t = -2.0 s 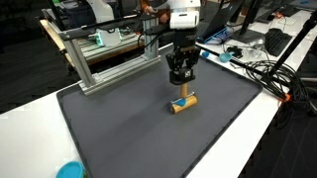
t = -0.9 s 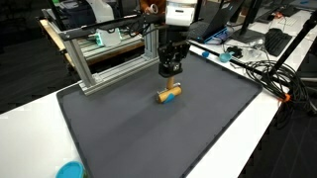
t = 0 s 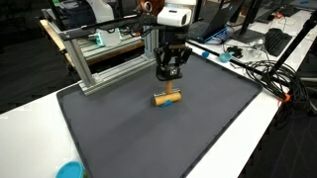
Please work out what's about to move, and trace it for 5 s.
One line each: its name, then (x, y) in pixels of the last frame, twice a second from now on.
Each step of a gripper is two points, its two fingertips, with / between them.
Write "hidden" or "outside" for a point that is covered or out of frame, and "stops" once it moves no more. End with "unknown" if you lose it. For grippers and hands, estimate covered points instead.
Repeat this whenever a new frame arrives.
wooden roller with black grip: (168, 88) (156, 92) (167, 80) (167, 64) (169, 56) (171, 57) (176, 63) (172, 76) (171, 81) (170, 86) (169, 91)
gripper: (165, 76)/(175, 74) (151, 80)/(163, 79) (159, 68)/(171, 65) (163, 51)/(171, 46) (169, 37)/(172, 31) (171, 47)/(170, 40) (177, 51)/(175, 44) (173, 61)/(169, 55) (172, 67)/(169, 61) (171, 74)/(168, 68) (170, 78)/(166, 71)

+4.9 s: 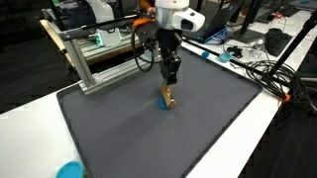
wooden roller with black grip: (169, 90) (168, 92) (167, 92) (166, 92) (165, 92) (158, 94) (157, 94) (164, 95) (168, 96) stops
gripper: (170, 78)/(166, 71) (169, 79)/(165, 72) (168, 80)/(165, 73) (168, 78)/(165, 73) (167, 79)/(164, 72) (163, 82)/(160, 74) (158, 83)/(156, 75) (165, 80)/(163, 72) (168, 84)/(166, 76) (169, 83)/(166, 75) (169, 81)/(166, 74)

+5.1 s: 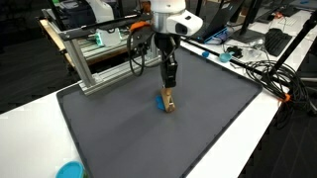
wooden roller with black grip: (168, 94) (171, 92) (175, 88) (170, 66) (135, 27) (134, 29) (134, 30) (127, 29) (127, 31) (130, 29) (133, 28)
gripper: (169, 81)/(167, 74) (171, 80)/(169, 73) (175, 79)/(173, 71) (168, 43)/(168, 38) outside outside (132, 3)/(141, 5) (117, 9)/(129, 8) (118, 13)/(128, 11) (124, 12)/(135, 9) (123, 11)/(133, 8)

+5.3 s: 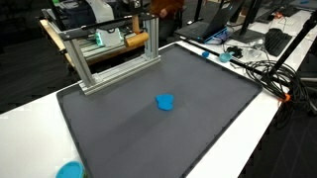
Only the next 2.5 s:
gripper: (129, 11)/(138, 8) (132, 11)/(140, 9) (131, 11)/(140, 9) (131, 10)/(139, 8) (129, 10)/(138, 8) (122, 6)/(139, 3)

